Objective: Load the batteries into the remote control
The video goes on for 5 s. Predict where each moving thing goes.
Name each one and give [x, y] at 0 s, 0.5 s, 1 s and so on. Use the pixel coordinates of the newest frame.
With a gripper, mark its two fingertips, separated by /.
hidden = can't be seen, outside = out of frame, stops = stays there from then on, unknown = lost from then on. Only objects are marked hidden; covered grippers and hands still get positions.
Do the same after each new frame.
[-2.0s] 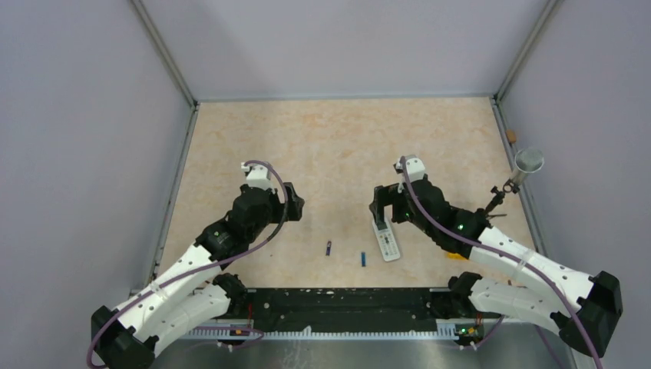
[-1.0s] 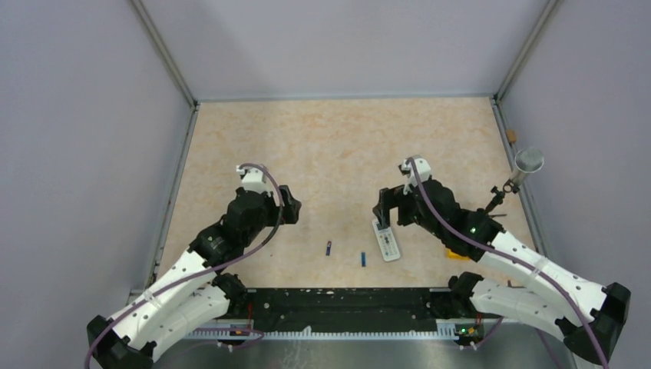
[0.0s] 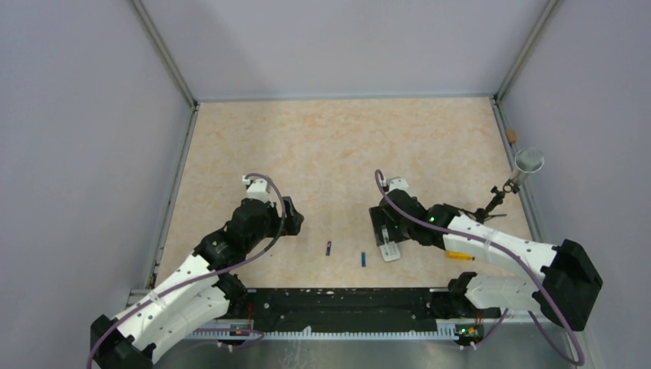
white remote control: [386, 239] [386, 239] [386, 239] [385, 239] [385, 239] [378, 235] [360, 227] [346, 219] [334, 221] stops
robot's left gripper: [275, 217]/[301, 216] [277, 219]/[303, 218] [279, 219]/[304, 219] [280, 221]/[305, 221] [281, 221]/[306, 221] [283, 221]/[308, 221] [298, 216]/[318, 219] [318, 210]/[329, 217] [328, 205]/[330, 216] stops
robot's right gripper: [377, 236]/[402, 228] [373, 249]/[398, 242] [376, 250]/[400, 244] [379, 252]/[398, 247] [381, 253]/[395, 249] [380, 247]/[394, 243] [360, 242]/[372, 237] [344, 231]/[351, 225] [338, 237]/[341, 231] [336, 237]/[336, 230] [334, 241]/[334, 233]

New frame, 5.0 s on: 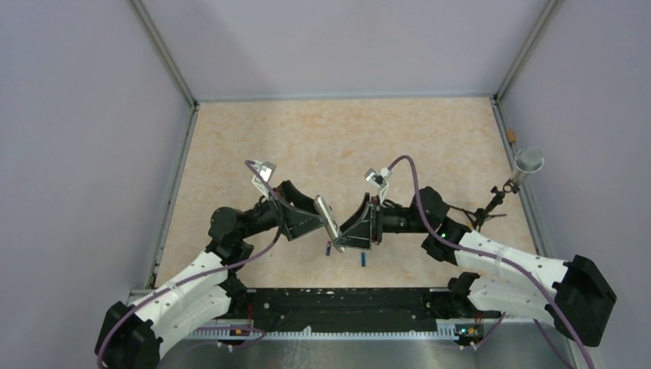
white remote control: [330, 223] [329, 223] [328, 223] [327, 221] [324, 221] [321, 219] [318, 218] [316, 217] [316, 217] [320, 217] [328, 214]
robot's left gripper: [330, 206]/[327, 217] [330, 207]/[328, 214] [330, 207]/[330, 211] [327, 207]/[328, 211] [321, 208]/[325, 209] [315, 209]/[322, 206] [311, 208]/[317, 202] [311, 209]/[317, 203] [310, 210]/[316, 204] [307, 212]/[316, 202] [303, 214]/[316, 207]
robot's right gripper: [333, 241]/[334, 233] [332, 240]/[333, 233] [331, 240]/[332, 233] [331, 244]/[335, 232] [328, 238]/[340, 222] [325, 236]/[341, 219] [319, 236]/[334, 221] [317, 231]/[327, 222] [320, 228]/[323, 225] [324, 229]/[328, 226] [334, 228]/[337, 225]

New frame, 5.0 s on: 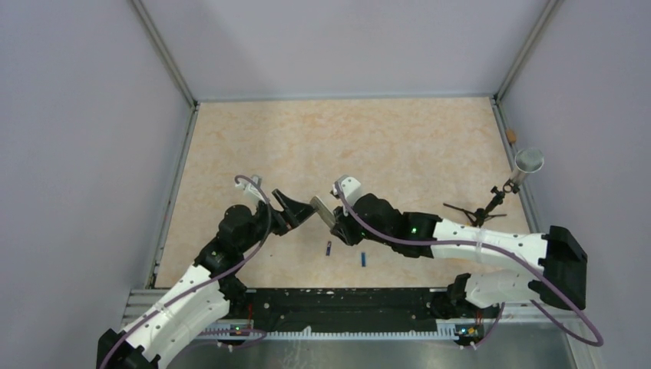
white remote control: [327, 214] [341, 220] [348, 235] [343, 248] [338, 250] [337, 251] [335, 248] [332, 239] [328, 229] [326, 226] [325, 224]
robot's left gripper: [303, 214]/[316, 206] [305, 218]/[320, 216] [317, 227]/[328, 231] [327, 235]/[330, 243] [329, 240]/[330, 247] [331, 245]/[331, 247] [331, 244]/[331, 246] [328, 234]/[330, 236] [322, 226]/[325, 226] [320, 221]/[322, 221] [319, 222]/[322, 221]
robot's right gripper: [333, 228]/[337, 225] [350, 228]/[353, 225] [356, 250]/[358, 248] [348, 259]/[348, 257] [343, 260]/[343, 258] [343, 261]/[343, 259] [344, 262]/[344, 256] [349, 250]/[356, 241] [352, 235]/[362, 227] [342, 226]/[351, 221] [338, 223]/[346, 219]

